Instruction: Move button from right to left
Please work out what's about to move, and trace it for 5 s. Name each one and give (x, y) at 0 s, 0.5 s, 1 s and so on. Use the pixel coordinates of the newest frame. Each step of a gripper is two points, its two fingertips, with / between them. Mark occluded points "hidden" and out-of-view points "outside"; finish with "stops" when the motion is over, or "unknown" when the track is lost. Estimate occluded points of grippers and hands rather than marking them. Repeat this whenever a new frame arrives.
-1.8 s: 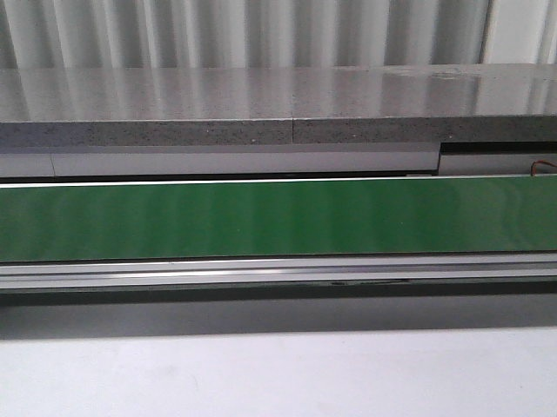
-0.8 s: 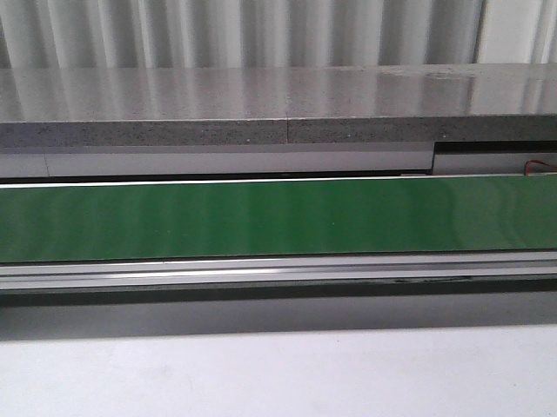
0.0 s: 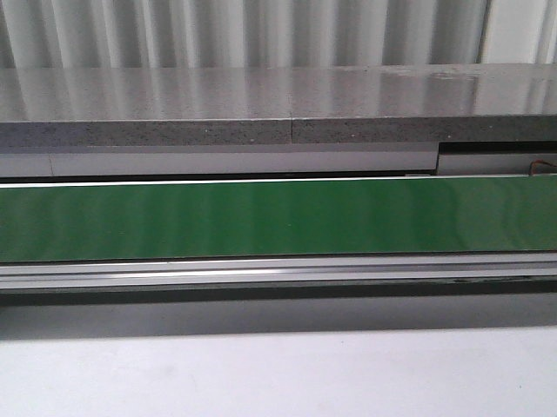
yellow push button with blue base: hidden hidden (550, 182) (536, 187) (513, 192) (489, 197) (464, 201) (434, 201) (403, 202) (373, 203) (342, 203)

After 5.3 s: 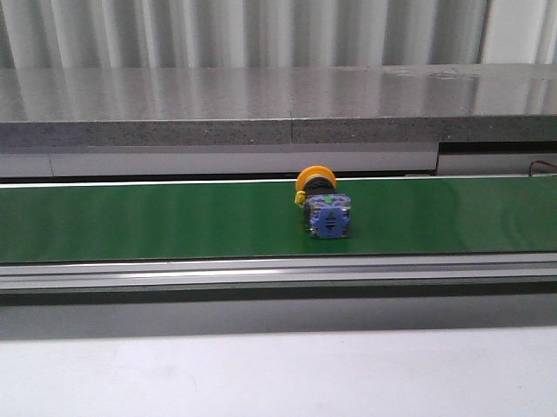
yellow push button with blue base: (323, 203) (292, 204) (261, 204) (230, 205) (172, 176) (99, 129) (28, 83) hidden hidden hidden hidden
robot's left gripper: outside outside outside/(17, 105) (136, 159)/(214, 155) (181, 230)/(251, 233) (187, 244)/(222, 247) (34, 122)/(70, 126) outside outside outside outside

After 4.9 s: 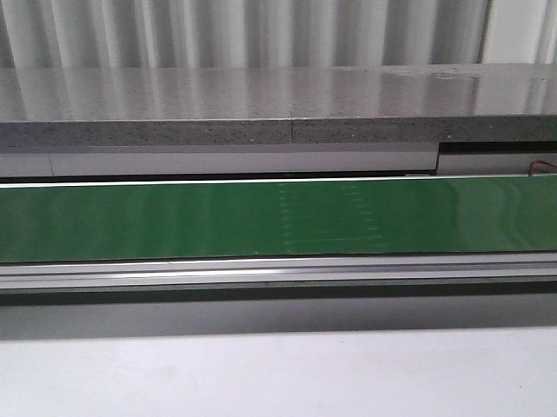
robot's left gripper: outside outside outside outside outside outside outside outside/(28, 50) outside outside outside

